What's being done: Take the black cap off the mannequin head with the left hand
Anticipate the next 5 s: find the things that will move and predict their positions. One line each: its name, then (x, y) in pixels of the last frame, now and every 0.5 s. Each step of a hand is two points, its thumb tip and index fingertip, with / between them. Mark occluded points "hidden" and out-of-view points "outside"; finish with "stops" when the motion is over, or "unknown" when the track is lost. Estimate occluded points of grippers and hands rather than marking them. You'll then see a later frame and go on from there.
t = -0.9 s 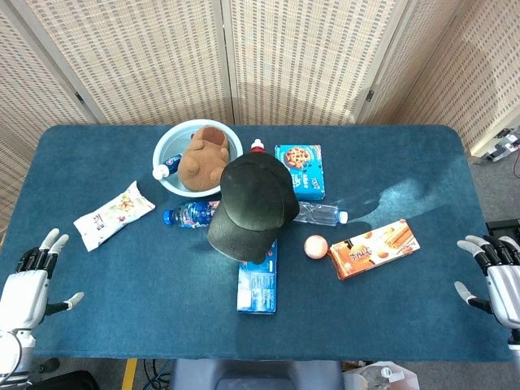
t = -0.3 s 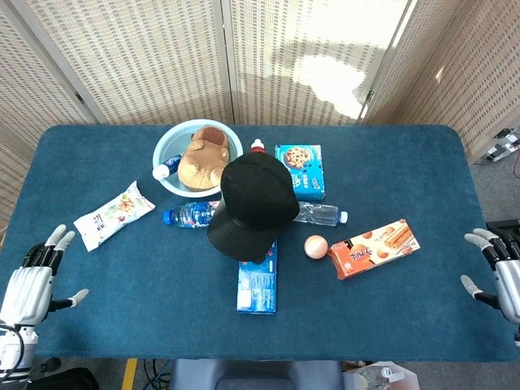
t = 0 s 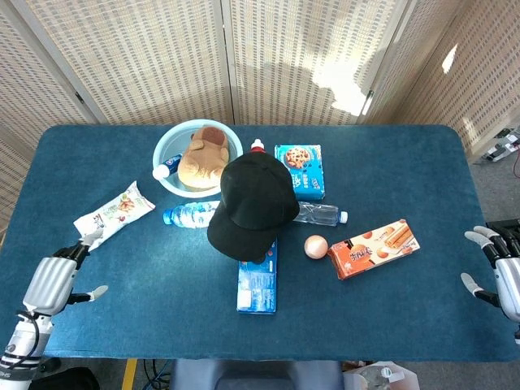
black baseball cap: (253, 206) (253, 206) (253, 206) (253, 206) (253, 206) (254, 206) (255, 203) (255, 198) (255, 188) (247, 165) (214, 146)
left robot hand: (107, 288)/(102, 231) (154, 284)/(169, 236) (190, 272)/(203, 239) (213, 265)/(224, 240) (230, 260)/(240, 239) (239, 257)/(248, 239) (237, 252)/(246, 238) (230, 244)/(237, 232) (228, 226)/(233, 215) (226, 199)/(225, 188) (195, 184)/(193, 172)
right robot hand: (462, 274)/(465, 234) (462, 277)/(465, 236) (463, 279)/(466, 239) (466, 280)/(469, 240) (469, 282)/(473, 242) stops

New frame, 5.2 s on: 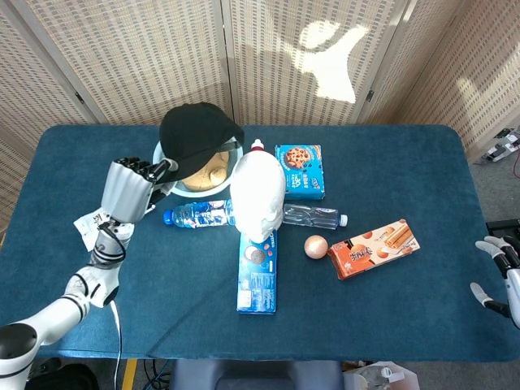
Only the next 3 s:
black baseball cap: (196, 141) (150, 163) (130, 199) (144, 224) (164, 232) (172, 235) (173, 235)
left robot hand: (175, 182)/(175, 169) (131, 206)/(129, 193) (112, 239)/(112, 228) (126, 260)/(130, 251) (153, 269)/(159, 260) (160, 275)/(179, 252) (149, 282)/(177, 244)
right robot hand: (471, 284)/(475, 243) (466, 281)/(468, 241) (461, 280)/(463, 239) (459, 279)/(460, 239) (460, 281)/(463, 240) (463, 282)/(466, 241) (464, 282)/(467, 242)

